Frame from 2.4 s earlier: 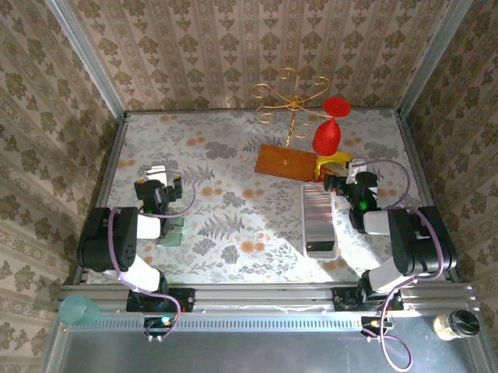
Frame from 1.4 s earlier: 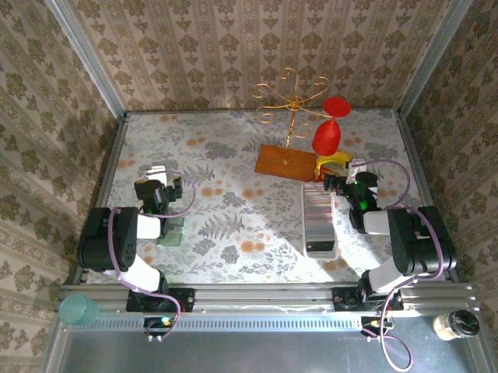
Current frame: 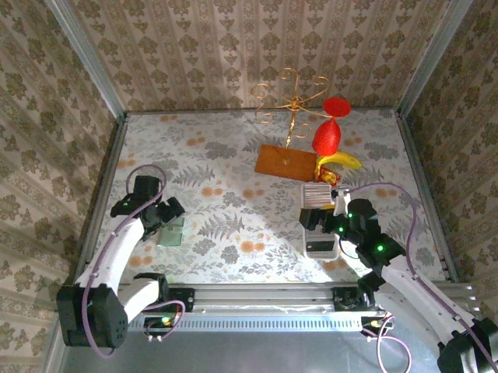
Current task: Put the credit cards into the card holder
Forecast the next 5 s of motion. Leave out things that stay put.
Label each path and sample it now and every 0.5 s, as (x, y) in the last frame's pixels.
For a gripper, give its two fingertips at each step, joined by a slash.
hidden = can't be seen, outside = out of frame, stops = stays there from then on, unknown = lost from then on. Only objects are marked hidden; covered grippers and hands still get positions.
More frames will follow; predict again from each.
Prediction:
green card holder: (170, 232) (186, 230) (202, 229) (217, 228) (219, 229) (235, 226) (240, 224) stops
robot's left gripper: (152, 228)/(176, 211) (165, 232)/(187, 215) (197, 226)/(222, 218) (220, 216)/(244, 209) (203, 222)/(225, 215) (225, 227)/(248, 225) (216, 222)/(240, 218) (197, 236)/(217, 230) (205, 235)/(222, 229) (206, 235)/(222, 229) (213, 233)/(228, 227)
robot's right gripper: (301, 210)/(323, 208) (298, 210)/(318, 206) (295, 211)/(315, 205) (294, 211)/(315, 205) (291, 216)/(311, 213) (288, 221)/(310, 221) (280, 218)/(300, 218) (252, 224)/(259, 224) (249, 219)/(250, 219) stops

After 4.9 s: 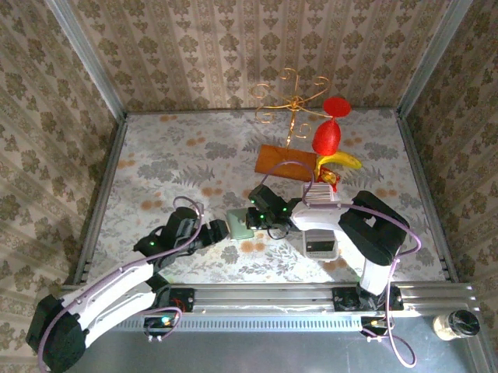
robot's left gripper: (211, 233)/(226, 227) (219, 233)/(235, 226) (225, 231)/(239, 224) (227, 230)/(238, 225) (240, 225)/(246, 222) (241, 222)/(247, 219) (241, 221)/(243, 221) (240, 219)/(241, 219) (243, 222)/(245, 223) (242, 222)/(244, 222) (237, 220)/(239, 220)
robot's right gripper: (250, 222)/(251, 222) (251, 222)/(251, 222) (251, 221)/(251, 221) (252, 221)/(252, 221) (252, 221)/(253, 221) (254, 221)/(254, 221) (254, 221)/(255, 222) (256, 215)/(264, 216) (252, 221)/(263, 221) (250, 221)/(261, 221) (265, 222)/(276, 222)

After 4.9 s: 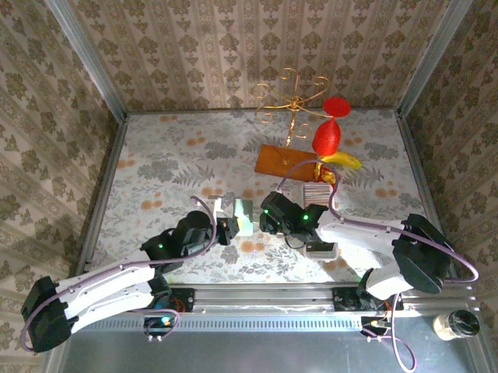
green card holder: (244, 218) (243, 219) (244, 219) (245, 226) (247, 236) (246, 237) (247, 237) (250, 238) stops
robot's left gripper: (237, 219)/(239, 220) (239, 222)/(240, 222) (239, 222)/(240, 222) (238, 227)/(240, 227) (230, 240)/(243, 238) (228, 234)/(243, 231) (231, 233)/(236, 232) (230, 236)/(230, 236) (227, 238)/(232, 236) (228, 238)/(229, 238) (227, 240)/(227, 240)
robot's right gripper: (266, 222)/(276, 222) (257, 221)/(268, 221) (259, 222)/(266, 222) (263, 225)/(263, 225) (263, 233)/(263, 233) (259, 233)/(259, 233) (266, 234)/(266, 234) (277, 235)/(280, 235) (273, 230)/(284, 230) (256, 241)/(268, 238) (254, 245)/(266, 243)

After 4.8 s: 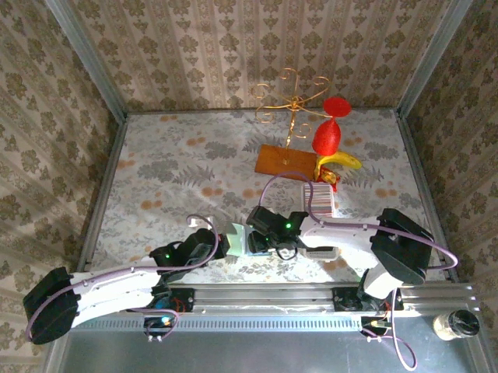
robot's left gripper: (227, 239)/(228, 239) (226, 241)/(226, 241) (227, 244)/(227, 244) (227, 244)/(227, 244) (229, 244)/(229, 244) (229, 244)/(229, 244) (226, 245)/(229, 244) (219, 243)/(224, 241) (211, 244)/(216, 242) (214, 238)/(218, 237) (215, 232)/(219, 232)
robot's right gripper: (254, 245)/(267, 242) (253, 247)/(266, 245) (241, 245)/(255, 244) (232, 244)/(245, 245) (228, 240)/(239, 243) (224, 231)/(234, 235) (238, 225)/(244, 226) (247, 239)/(247, 239) (243, 241)/(243, 241) (241, 239)/(242, 239) (257, 204)/(265, 200)

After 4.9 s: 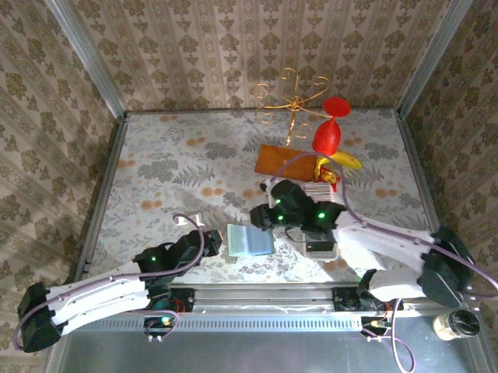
robot's left gripper: (215, 233)/(218, 232) (218, 227)/(222, 227) (220, 226)/(223, 226) (222, 227)/(225, 227) (224, 226)/(226, 226) (224, 226)/(226, 226) (227, 229)/(228, 228) (228, 229)/(228, 229) (229, 231)/(230, 231) stops
robot's right gripper: (251, 216)/(255, 215) (281, 227)/(288, 203) (331, 244)/(329, 219) (335, 252)/(329, 225) (324, 248)/(318, 225) (321, 245)/(315, 220) (320, 243)/(315, 226) (320, 242)/(318, 234) (321, 239)/(320, 235) (322, 239)/(321, 237) (323, 243)/(323, 243)

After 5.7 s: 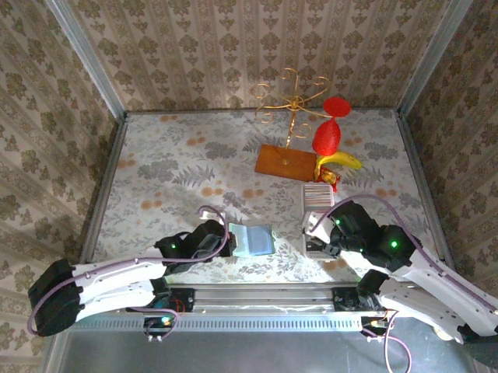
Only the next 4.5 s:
black credit card: (317, 242) (294, 239) (270, 236) (255, 235) (254, 237) (253, 236) (252, 235) (251, 239) stops
robot's left gripper: (234, 238)/(235, 238) (230, 243)/(230, 243) (226, 247)/(226, 247) stops
robot's right gripper: (312, 233)/(312, 233) (289, 223)/(289, 223) (265, 234)/(265, 234) (256, 235)/(256, 235) (257, 237)/(257, 237) (255, 236)/(255, 236) (254, 236)/(254, 236) (254, 238)/(254, 238) stops

